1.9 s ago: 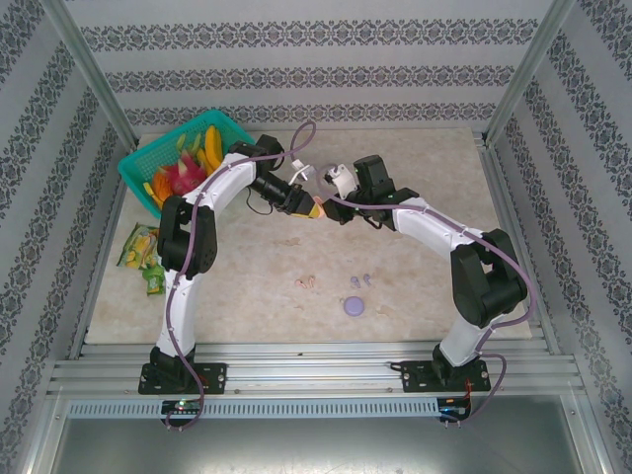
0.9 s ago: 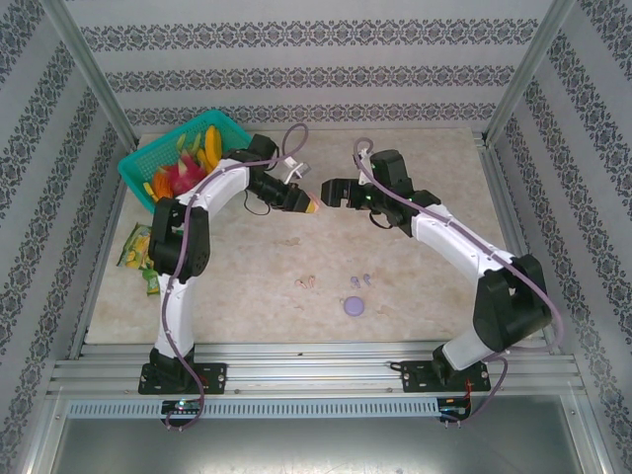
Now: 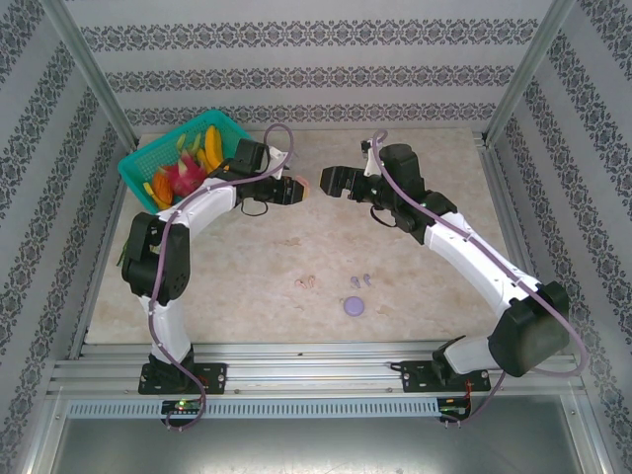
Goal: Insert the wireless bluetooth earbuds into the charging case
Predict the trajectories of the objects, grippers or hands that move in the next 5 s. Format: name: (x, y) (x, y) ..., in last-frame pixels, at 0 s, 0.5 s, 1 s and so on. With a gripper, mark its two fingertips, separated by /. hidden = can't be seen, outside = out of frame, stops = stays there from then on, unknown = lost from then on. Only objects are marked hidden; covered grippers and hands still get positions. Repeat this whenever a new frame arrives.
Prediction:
pink charging case: (301, 188) (293, 195) (294, 198) (294, 202) (296, 205) (298, 208) (295, 204) (289, 195) (285, 191) (280, 193) (279, 194)
robot's left gripper: (301, 195)/(305, 195) (295, 203)/(300, 204) (302, 210)/(307, 212) (295, 211)/(300, 214) (293, 209)/(298, 213) (296, 214)/(301, 218) (297, 209)/(301, 214) (290, 198)/(294, 202) (288, 197)/(292, 201) (282, 198)/(286, 202) (281, 199)/(286, 203)
robot's right gripper: (323, 177)/(352, 180) (318, 171)/(347, 173) (324, 185)/(355, 189) (336, 197)/(366, 206) (335, 214)/(365, 224) (323, 225)/(352, 231) (317, 234)/(346, 238) (315, 259)/(346, 259) (313, 270)/(337, 269) (312, 273)/(334, 272) (306, 275)/(325, 274)

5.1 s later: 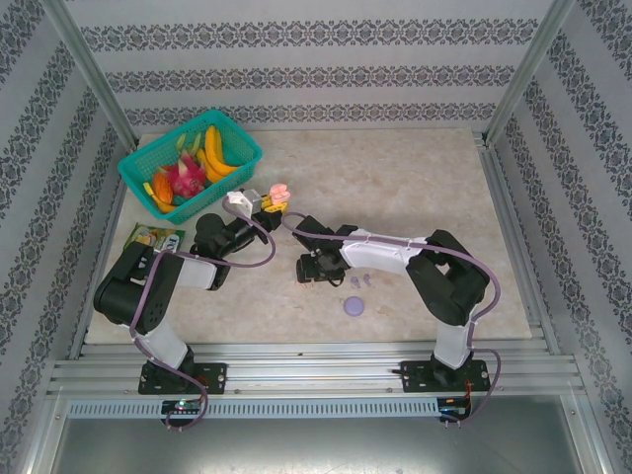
pink charging case: (279, 195) (279, 195) (279, 195) (279, 195) (279, 195) (279, 195) (280, 195) (284, 195) (291, 189) (296, 185) (297, 183)
robot's left gripper: (281, 199)/(286, 203) (281, 199)/(285, 203) (281, 199)/(285, 203) (281, 199)/(285, 203) (281, 199)/(285, 203) (281, 199)/(285, 203) (282, 200)/(286, 204) (286, 201)/(289, 205) (292, 195)/(296, 200) (301, 189)/(304, 194) (302, 186)/(305, 191)
robot's right gripper: (306, 277)/(324, 275) (307, 278)/(322, 277) (308, 279)/(321, 278) (311, 280)/(319, 279) (315, 278)/(320, 278) (328, 273)/(333, 273) (335, 255)/(340, 256) (343, 217)/(348, 218) (330, 175)/(335, 175) (314, 167)/(318, 166) (305, 173)/(309, 172)

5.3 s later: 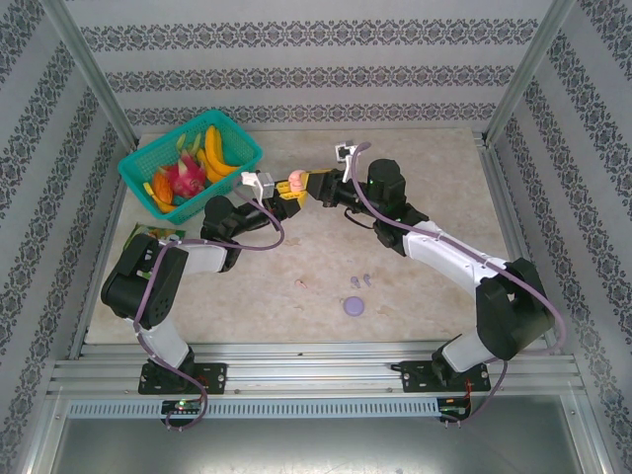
pink charging case: (297, 182) (298, 182) (296, 184) (293, 187) (290, 190) (287, 192) (286, 191) (285, 191) (282, 184) (278, 180) (274, 176)
robot's left gripper: (303, 187)/(306, 192) (303, 187)/(306, 192) (302, 192)/(305, 196) (298, 200)/(301, 204) (294, 195)/(297, 200) (291, 197)/(294, 202) (289, 195)/(292, 199) (289, 196)/(293, 200) (286, 189)/(291, 193) (275, 178)/(279, 182) (275, 178)/(279, 182)
robot's right gripper: (303, 176)/(306, 175) (304, 176)/(307, 175) (315, 184)/(318, 184) (327, 232)/(329, 232) (319, 271)/(322, 271) (310, 268)/(323, 269) (325, 213)/(342, 217) (313, 184)/(328, 187) (315, 211)/(334, 216) (312, 261)/(333, 263) (304, 271)/(323, 275)

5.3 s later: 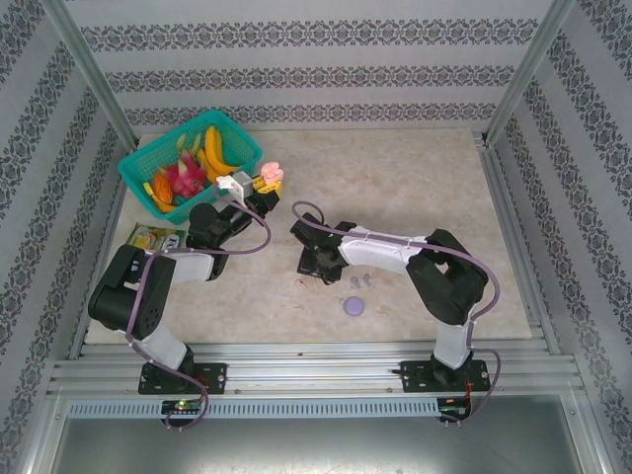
robot's right gripper: (307, 270)/(323, 275) (309, 274)/(323, 277) (311, 275)/(321, 277) (318, 275)/(325, 275) (317, 271)/(331, 271) (314, 271)/(326, 275) (316, 273)/(327, 276) (318, 274)/(327, 276) (320, 274)/(328, 276) (322, 274)/(327, 275) (327, 266)/(332, 267)

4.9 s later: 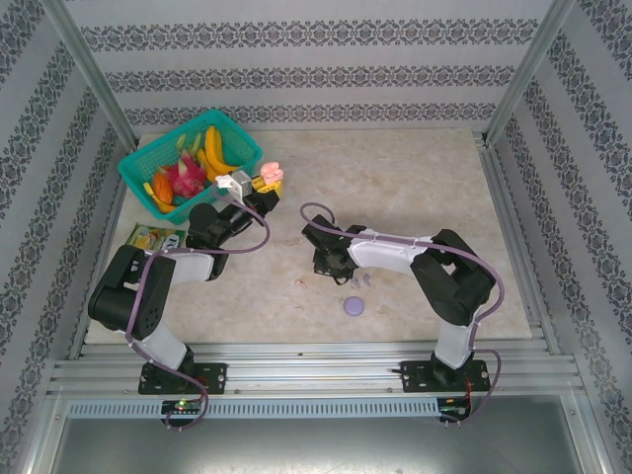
pink charging case: (272, 174) (272, 175) (275, 176) (279, 178) (282, 175) (285, 173) stops
pink earbud: hidden hidden hidden hidden hidden hidden (290, 165) (291, 165) (292, 166) (300, 172) (335, 204)
robot's left gripper: (275, 178)/(279, 182) (275, 179)/(279, 183) (277, 181)/(281, 185) (283, 183)/(286, 187) (289, 177)/(293, 182) stops
robot's right gripper: (326, 268)/(331, 269) (329, 254)/(334, 255) (338, 223)/(343, 225) (334, 174)/(339, 174) (310, 156)/(314, 156) (300, 159)/(304, 159) (292, 160)/(295, 160) (292, 160)/(295, 160) (295, 164)/(298, 164) stops

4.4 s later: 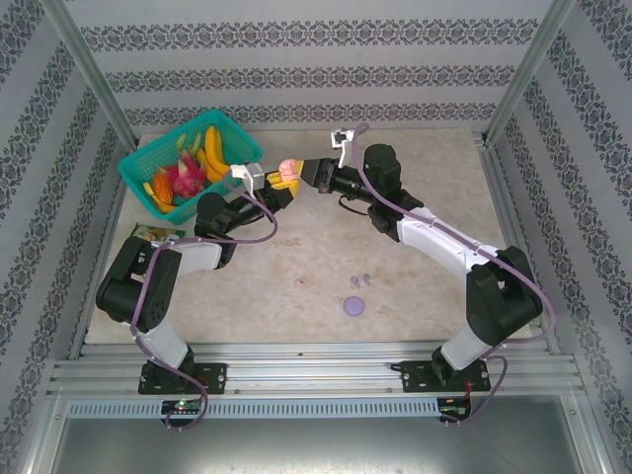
pink earbud: (293, 166) (328, 197) (363, 229) (372, 237) hidden hidden (361, 233) (361, 233) hidden hidden hidden
robot's right gripper: (296, 165)/(299, 165) (293, 168)/(300, 167) (307, 169)/(317, 170) (354, 196)/(370, 205) (360, 224)/(377, 234) (338, 228)/(354, 236) (350, 214)/(366, 221) (347, 223)/(363, 228) (342, 235)/(358, 236) (347, 236)/(361, 235) (349, 236)/(360, 235)

